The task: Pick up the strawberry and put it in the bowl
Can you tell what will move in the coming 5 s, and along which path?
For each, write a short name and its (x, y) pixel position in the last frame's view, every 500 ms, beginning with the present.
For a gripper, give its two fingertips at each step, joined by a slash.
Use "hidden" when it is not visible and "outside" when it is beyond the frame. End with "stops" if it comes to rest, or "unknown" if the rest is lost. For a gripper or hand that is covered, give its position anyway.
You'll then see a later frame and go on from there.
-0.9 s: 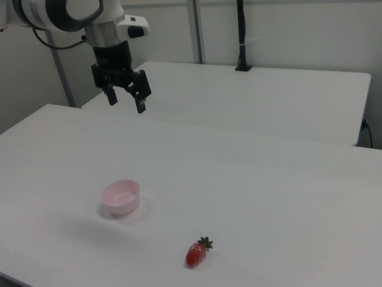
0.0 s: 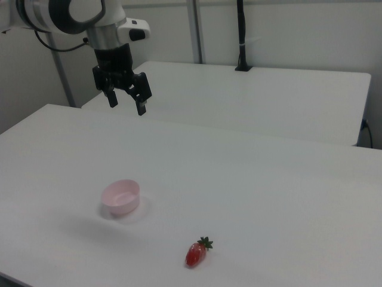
red strawberry: (198, 252) (198, 252) (198, 252) (198, 252) (196, 251) (193, 247) (177, 211) (148, 189) (127, 183) (126, 189) (124, 195)
gripper: (142, 114)/(117, 107) (152, 120)/(121, 117) (197, 174)/(166, 167) (207, 228)/(178, 218) (208, 259)/(181, 245) (201, 258)/(191, 251) (193, 232)/(182, 227) (142, 186)/(134, 182) (130, 188)/(123, 183) (133, 184)/(118, 173) (143, 120)/(127, 110)

